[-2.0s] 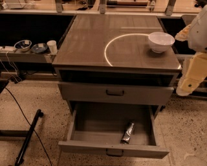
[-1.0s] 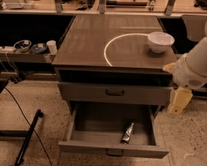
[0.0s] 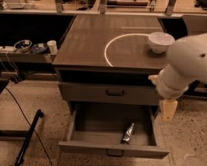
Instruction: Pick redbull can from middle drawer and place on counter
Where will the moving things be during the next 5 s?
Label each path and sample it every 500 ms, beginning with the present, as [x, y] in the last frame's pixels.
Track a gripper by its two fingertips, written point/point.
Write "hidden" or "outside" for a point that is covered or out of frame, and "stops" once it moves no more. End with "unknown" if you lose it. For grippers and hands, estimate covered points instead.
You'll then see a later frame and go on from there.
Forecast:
silver Red Bull can: [128, 132] [128, 132] [128, 132] [128, 132] [128, 132] [128, 132] [128, 132] [128, 132] [128, 132] [130, 132] [133, 129]
gripper with yellow fingers: [148, 77]/[166, 122] [148, 84]/[173, 125] [141, 87]/[171, 123] [138, 97]/[172, 127] [134, 99]/[169, 124] [126, 113]/[161, 131] [123, 124]/[155, 138] [120, 129]/[149, 141] [118, 134]/[143, 144] [122, 137]/[136, 143] [124, 134]/[136, 139]

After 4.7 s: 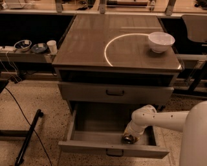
silver Red Bull can: [131, 132] [134, 128] [140, 123] [147, 118] [153, 113] [138, 88] [125, 70] [120, 60] [122, 54] [124, 50] [123, 49]
gripper with yellow fingers: [123, 137]/[136, 142] [125, 132]/[137, 138] [130, 128]/[142, 134] [136, 123]/[149, 130] [142, 119]/[156, 126] [126, 99]/[141, 104] [112, 82]/[130, 85] [106, 71]/[126, 73] [109, 63]/[128, 67] [112, 56]/[129, 61] [112, 55]/[127, 61]

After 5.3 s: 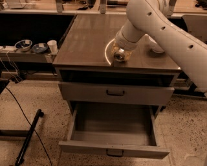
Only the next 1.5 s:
silver Red Bull can: [123, 49] [118, 49] [115, 49] [115, 49]
gripper with yellow fingers: [112, 54]/[126, 60] [106, 52]/[125, 60] [98, 45]/[129, 62] [99, 40]/[134, 58]

